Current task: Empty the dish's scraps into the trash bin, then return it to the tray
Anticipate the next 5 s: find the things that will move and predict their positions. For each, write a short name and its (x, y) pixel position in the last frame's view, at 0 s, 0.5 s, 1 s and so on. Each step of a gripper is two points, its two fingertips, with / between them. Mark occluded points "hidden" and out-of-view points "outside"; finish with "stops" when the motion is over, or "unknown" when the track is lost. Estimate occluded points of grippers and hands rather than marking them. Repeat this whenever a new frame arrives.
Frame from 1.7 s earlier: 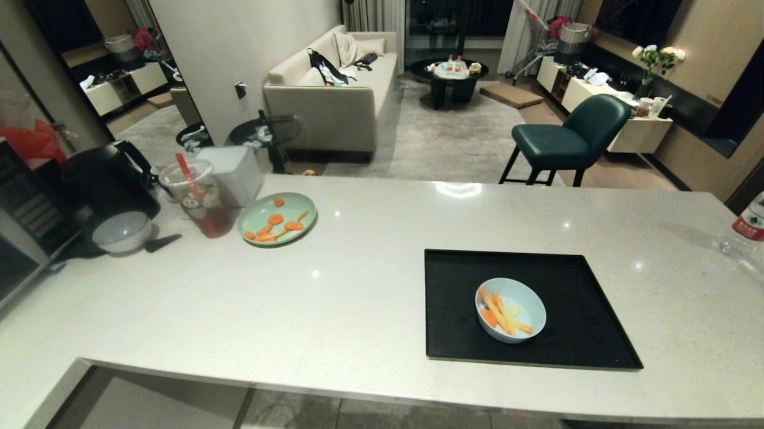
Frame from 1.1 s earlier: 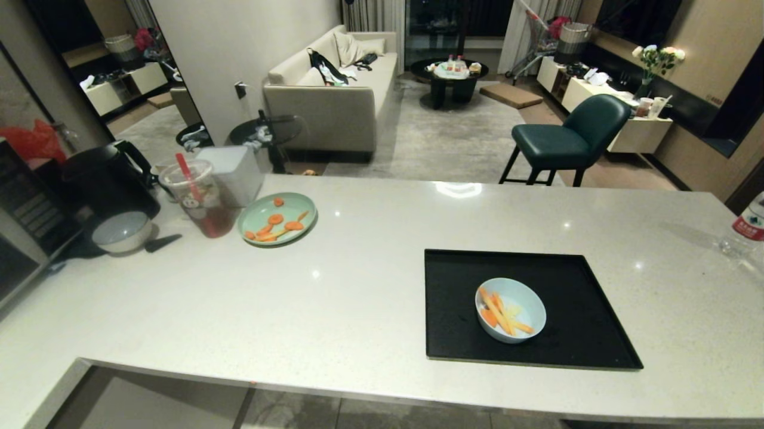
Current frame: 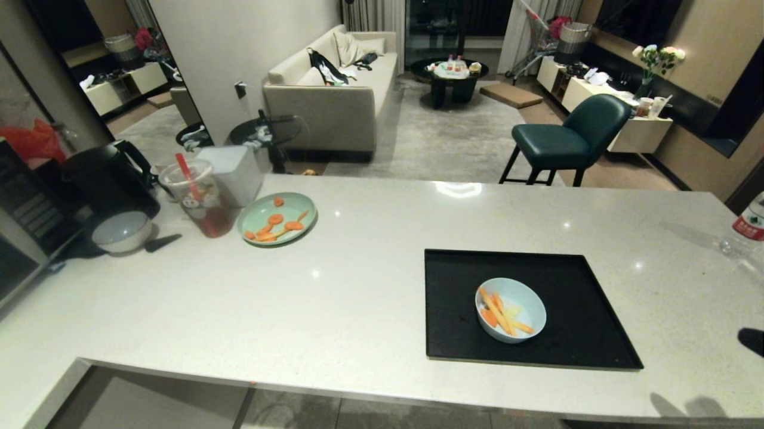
robot's right gripper: (733, 333)/(735, 333) (599, 288)/(600, 288) (524, 278)/(555, 280) (525, 291)/(571, 295) (534, 311)/(586, 316) (522, 303)/(573, 309) (518, 306)/(569, 311) (508, 308)/(558, 314) (504, 307)/(554, 312) (508, 310)/(550, 314) (527, 312)/(531, 313)

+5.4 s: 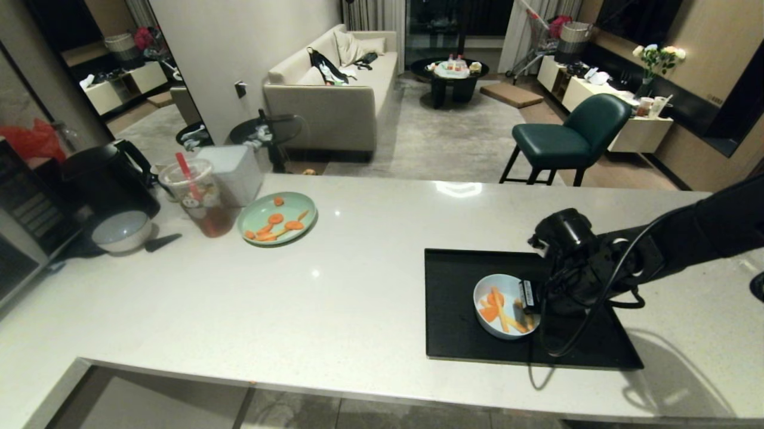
light blue bowl: (507, 306) (513, 303) (521, 304) (543, 330) (594, 390) (635, 423) (650, 428) stops
robot's right gripper: (528, 313)/(531, 313) (534, 308)/(538, 308) (544, 302)/(547, 302) (562, 326)/(566, 326) (616, 384)/(620, 384) outside outside outside outside stops

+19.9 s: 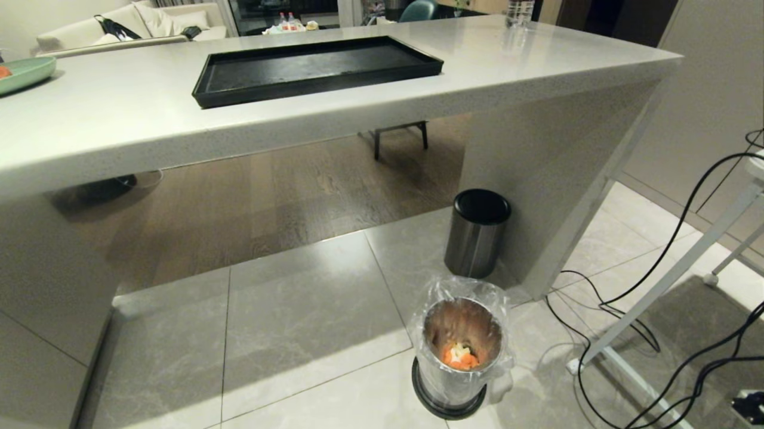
light blue bowl: hidden hidden hidden hidden hidden hidden (651, 428) (653, 398) (635, 322) (617, 260) (594, 229)
robot's right gripper: outside outside outside outside outside outside outside (688, 418)/(691, 418) (665, 311)/(668, 310) (648, 233)/(652, 232) (616, 198)/(619, 196)

